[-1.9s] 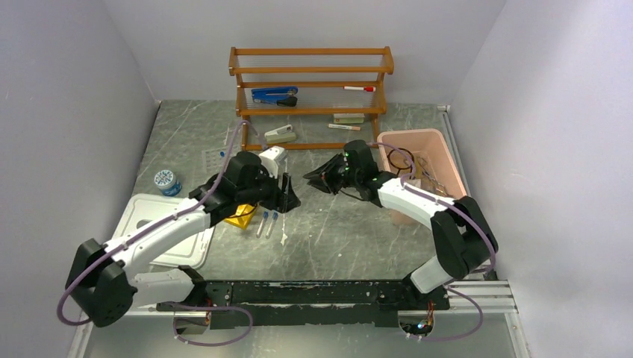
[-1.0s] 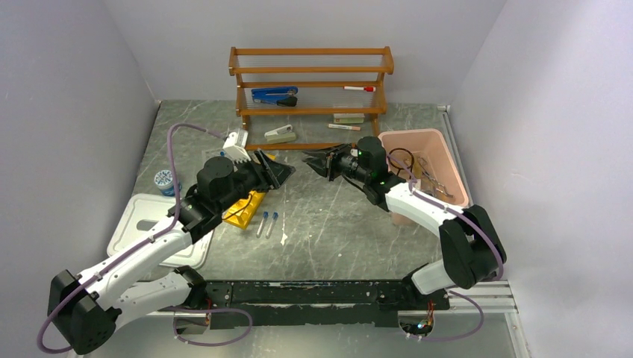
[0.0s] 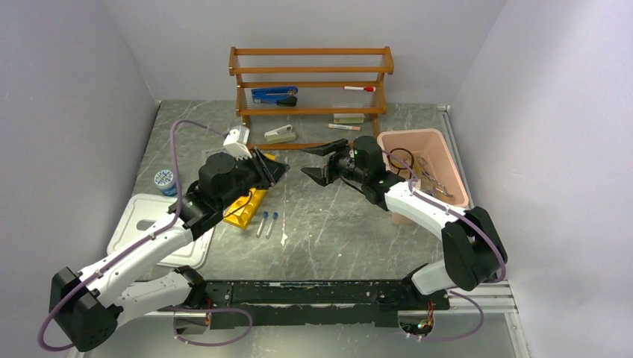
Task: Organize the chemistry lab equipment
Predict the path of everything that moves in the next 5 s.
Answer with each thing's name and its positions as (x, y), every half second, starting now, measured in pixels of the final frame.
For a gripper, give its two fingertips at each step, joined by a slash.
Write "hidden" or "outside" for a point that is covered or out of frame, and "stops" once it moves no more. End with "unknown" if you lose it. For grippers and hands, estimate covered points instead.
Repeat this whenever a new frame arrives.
clear glass test tube: (293, 165) hidden hidden hidden (264, 149) (263, 150) (265, 154) (266, 155) (274, 155) stops
robot's left gripper: (284, 165)/(288, 165) (264, 158)/(269, 158) (256, 148)/(261, 150) (263, 141)/(268, 143) (260, 143)/(265, 144) (258, 148)/(262, 150) (262, 153)/(266, 155) (263, 155)/(267, 156) (272, 156)/(276, 157) (276, 155)/(282, 158) (267, 142)/(286, 147)
robot's right gripper: (302, 150)/(302, 168) (317, 170)/(326, 186) (322, 185)/(334, 196) (320, 187)/(334, 196) (320, 190)/(333, 198) (319, 190)/(332, 198) (319, 190)/(332, 199) (320, 190)/(332, 198) (322, 189)/(334, 196) (323, 190)/(335, 198) (315, 194)/(329, 200)

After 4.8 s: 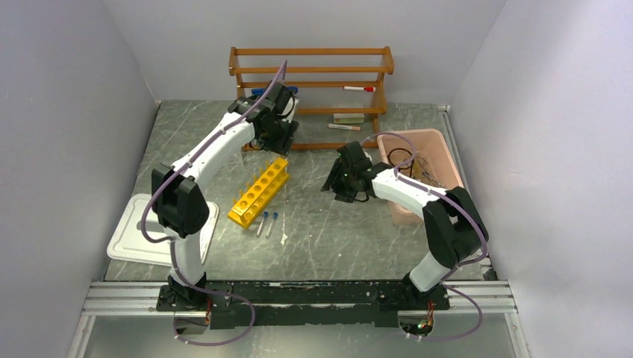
blue-capped tube: (272, 223) (272, 223) (272, 223) hidden hidden hidden (286, 184) (285, 181) (285, 179) (282, 175) hidden
robot's left gripper: (272, 150)/(288, 156) (241, 145)/(260, 148) (219, 174)/(241, 172) (211, 173)/(235, 169) (213, 173)/(239, 170) (254, 174)/(276, 174) (283, 176)/(291, 175) (283, 172)/(288, 172) (283, 169)/(284, 169) (266, 160)/(267, 160) (222, 151)/(223, 151)
robot's right gripper: (322, 190)/(335, 197) (286, 210)/(300, 210) (267, 226)/(279, 225) (270, 230)/(276, 229) (278, 228)/(280, 227) (293, 204)/(295, 204) (287, 187)/(288, 187) (286, 184)/(287, 183) (287, 182)/(288, 181) (282, 186)/(299, 175) (288, 185)/(304, 177)

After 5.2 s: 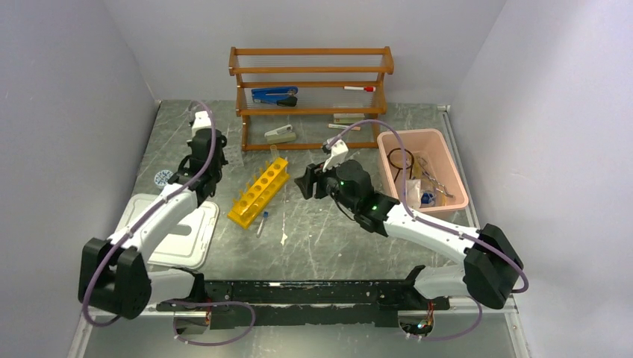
robot's left gripper: (211, 150)/(212, 150) (211, 152)/(212, 152) (214, 152)/(215, 152) (215, 156)/(215, 155) (211, 153)/(219, 151) (204, 138)/(218, 134) (194, 138)/(217, 134) (181, 172)/(204, 164) (184, 181)/(208, 172) (187, 181)/(211, 173) (198, 181)/(223, 173)
robot's right gripper: (296, 179)/(311, 172) (304, 175)/(319, 170) (306, 174)/(320, 169) (306, 174)/(320, 169) (306, 174)/(321, 169) (304, 174)/(319, 170) (270, 197)/(285, 191) (255, 232)/(272, 224) (255, 232)/(272, 227) (265, 228)/(268, 227) (284, 229)/(286, 228)

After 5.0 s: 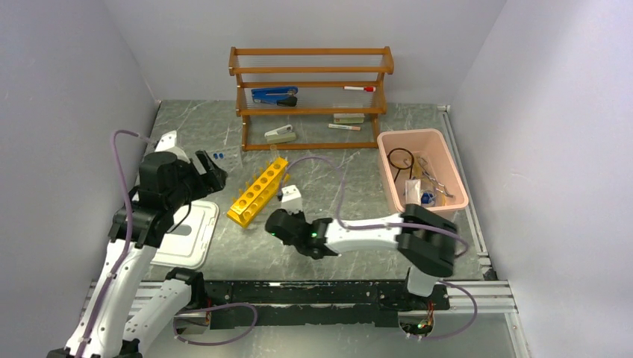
robot's left gripper: (201, 181)/(226, 173) (254, 181)/(266, 177) (265, 186)/(267, 185) (264, 179)/(264, 179) (214, 148)/(215, 148) (205, 158)/(206, 158) (207, 151)/(207, 151) (210, 154)/(211, 154) (210, 153)/(210, 153) (207, 155)/(211, 155) (204, 151)/(212, 151)
robot's right gripper: (285, 227)/(288, 226) (273, 202)/(276, 201) (271, 201)/(274, 199) (267, 203)/(284, 193) (280, 196)/(296, 188) (294, 181)/(310, 175) (298, 178)/(313, 173) stops

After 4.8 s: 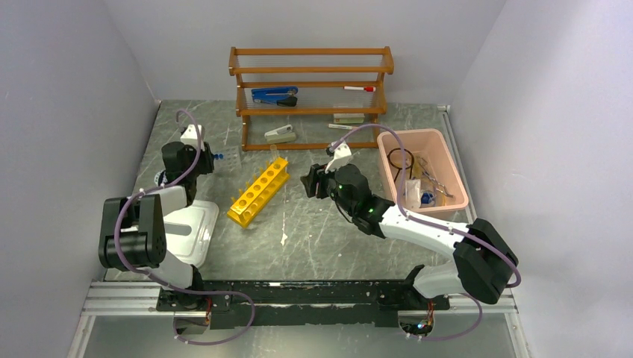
robot's left gripper: (206, 155)/(213, 156) (200, 139)/(205, 139) (206, 150)/(209, 149) (209, 155)/(209, 155) (209, 157)/(211, 157) (210, 159)/(210, 159) (210, 159)/(211, 159) (187, 158)/(202, 153) (187, 206)/(210, 192) (208, 212)/(217, 205) (209, 205)/(214, 201)
robot's right gripper: (302, 177)/(316, 172) (302, 177)/(316, 173) (302, 178)/(316, 174) (301, 179)/(315, 175) (301, 180)/(315, 176) (301, 180)/(315, 176) (301, 180)/(315, 176) (299, 177)/(313, 174) (292, 188)/(305, 184) (281, 200)/(294, 195) (282, 199)/(295, 193)

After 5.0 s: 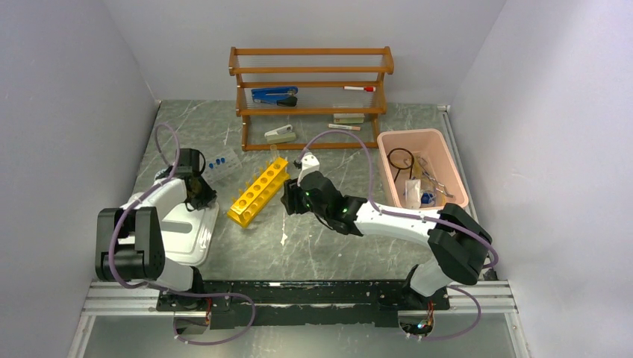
white plastic lid: (165, 227) (168, 220) (169, 220) (169, 220) (169, 220) (167, 221) (163, 221) (172, 218) (175, 209) (182, 201) (189, 202)
robot's left gripper: (209, 205)/(213, 201) (210, 205)/(210, 205) (178, 209)/(191, 198) (155, 249)/(162, 233) (160, 252)/(164, 240) (162, 256)/(165, 247) (164, 250)/(164, 250) (168, 247)/(168, 247) (171, 238)/(171, 238) (182, 231)/(182, 230) (192, 233)/(192, 232)
robot's right gripper: (282, 199)/(295, 193) (277, 201)/(290, 194) (277, 199)/(290, 193) (278, 198)/(291, 191) (279, 198)/(292, 190) (273, 193)/(287, 186) (260, 197)/(274, 189) (228, 206)/(245, 200) (213, 207)/(232, 203) (210, 203)/(230, 203) (210, 206)/(219, 206)

